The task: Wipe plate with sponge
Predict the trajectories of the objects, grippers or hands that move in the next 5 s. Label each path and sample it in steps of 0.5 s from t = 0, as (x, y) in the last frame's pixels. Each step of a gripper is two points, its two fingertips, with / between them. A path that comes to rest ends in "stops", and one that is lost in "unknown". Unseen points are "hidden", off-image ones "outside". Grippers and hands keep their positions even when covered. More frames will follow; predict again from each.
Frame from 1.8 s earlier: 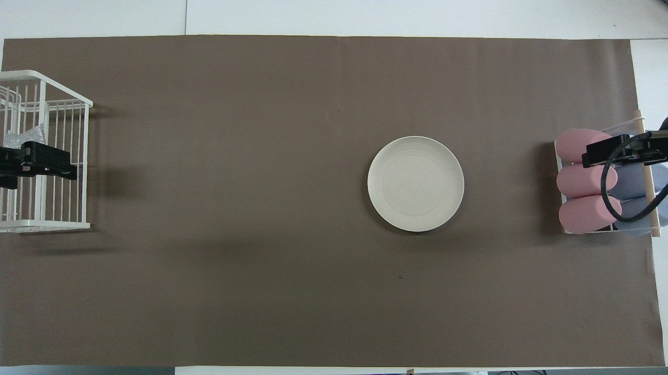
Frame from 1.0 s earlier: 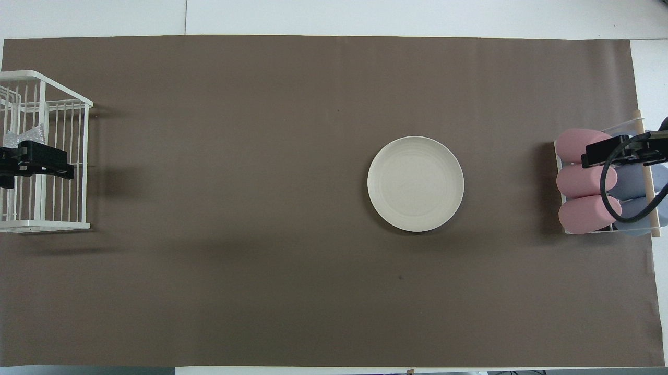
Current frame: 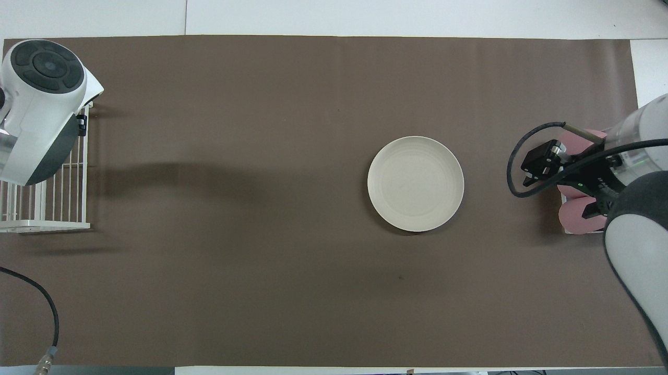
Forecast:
silver mesh sponge: hidden hidden hidden hidden (51, 147) (105, 145) (181, 191) (229, 215) hidden hidden hidden
robot's left gripper: (59, 132)/outside (55, 131)/outside (38, 136)/(22, 135) (24, 129)/(21, 128) (40, 123)/(37, 124) (101, 121)/(99, 123) (177, 166)/(176, 167) (221, 192)/(221, 193) (254, 196)/(255, 198) stops
robot's right gripper: (584, 210)/(529, 181) (526, 241)/(478, 200) (503, 228)/(469, 179) (463, 213)/(445, 160) (437, 231)/(426, 176) (427, 238)/(417, 183) (351, 219)/(344, 165) (313, 232)/(307, 180) (290, 239)/(286, 188) (285, 248)/(281, 198) (283, 233)/(281, 213)

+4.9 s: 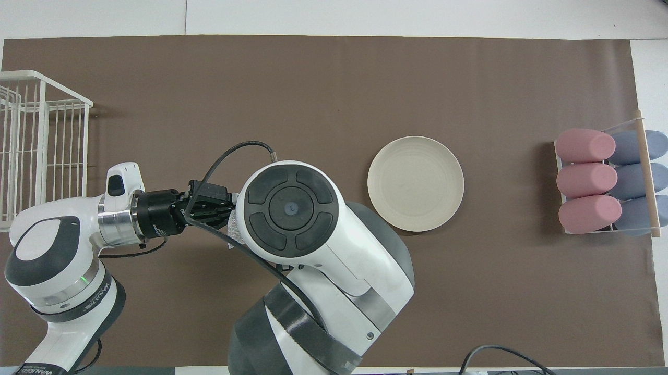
silver mesh sponge: hidden hidden hidden (311, 207) (380, 198) (390, 208) (411, 201) (416, 200) (399, 207) (435, 192) (407, 202)
robot's left gripper: (255, 198)/(256, 199) (257, 200)/(257, 201) (254, 195)/(257, 205) (242, 186)/(251, 212) (232, 191)/(228, 212) (214, 198)/(191, 214) (209, 199)/(184, 214) (210, 197)/(184, 212) (208, 193)/(183, 208) stops
robot's right gripper: (283, 238)/(281, 208) (281, 224)/(281, 220) (284, 226)/(283, 223) (330, 203)/(330, 200) (396, 191)/(395, 189) (402, 203)/(401, 200) (426, 192)/(425, 190) (432, 190)/(431, 188) (404, 200)/(403, 199) (448, 184)/(447, 182) (424, 192)/(422, 190)

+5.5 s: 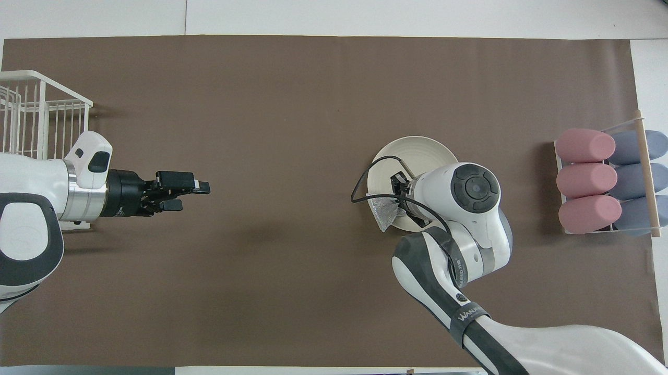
silver mesh sponge: (387, 211) (378, 206) (355, 232) (318, 244) (317, 244) (317, 244) (317, 244) (316, 243) (293, 230) (251, 224) (196, 210)
robot's left gripper: (206, 188)/(181, 204) (207, 187)/(182, 204) (230, 174)/(222, 197) (243, 202)/(239, 219) (295, 232)/(282, 238) (308, 238)/(293, 241) (310, 241)/(308, 241) (308, 240)/(308, 241) (287, 227)/(286, 227) (245, 221)/(243, 222) (188, 201)/(186, 201)
robot's right gripper: (400, 201)/(399, 200) (397, 198)/(395, 196) (373, 230)/(372, 227) (336, 244)/(335, 241) (339, 241)/(338, 238) (340, 240)/(339, 237) (340, 240)/(339, 237) (348, 244)/(342, 221) (456, 228)/(419, 187) (549, 192)/(497, 173) (562, 181)/(508, 180)

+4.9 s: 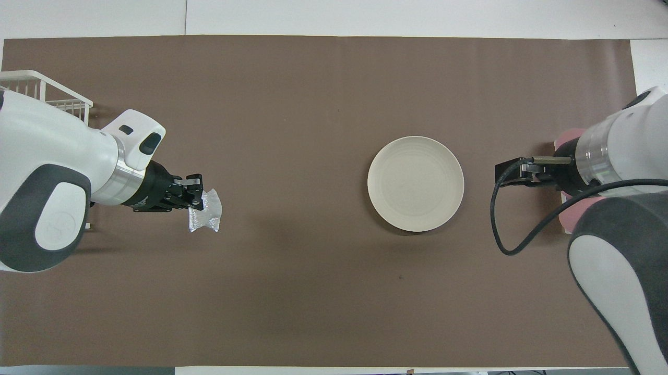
silver mesh sponge: (205, 211) (131, 202) hidden (29, 154) (30, 151) (26, 147) stops
robot's left gripper: (197, 204)/(195, 205) (131, 191)/(128, 191) (66, 177)/(63, 177) (28, 148)/(25, 148) (24, 144)/(21, 143) (29, 144)/(27, 143) (43, 145)/(11, 141) (66, 146)/(12, 141) (59, 142)/outside (38, 157)/outside (65, 181)/(7, 193)
robot's right gripper: (556, 183)/(502, 180) (585, 166)/(531, 172) (606, 163)/(552, 169) (622, 163)/(568, 166) (629, 163)/(575, 164) (632, 158)/(576, 160) stops

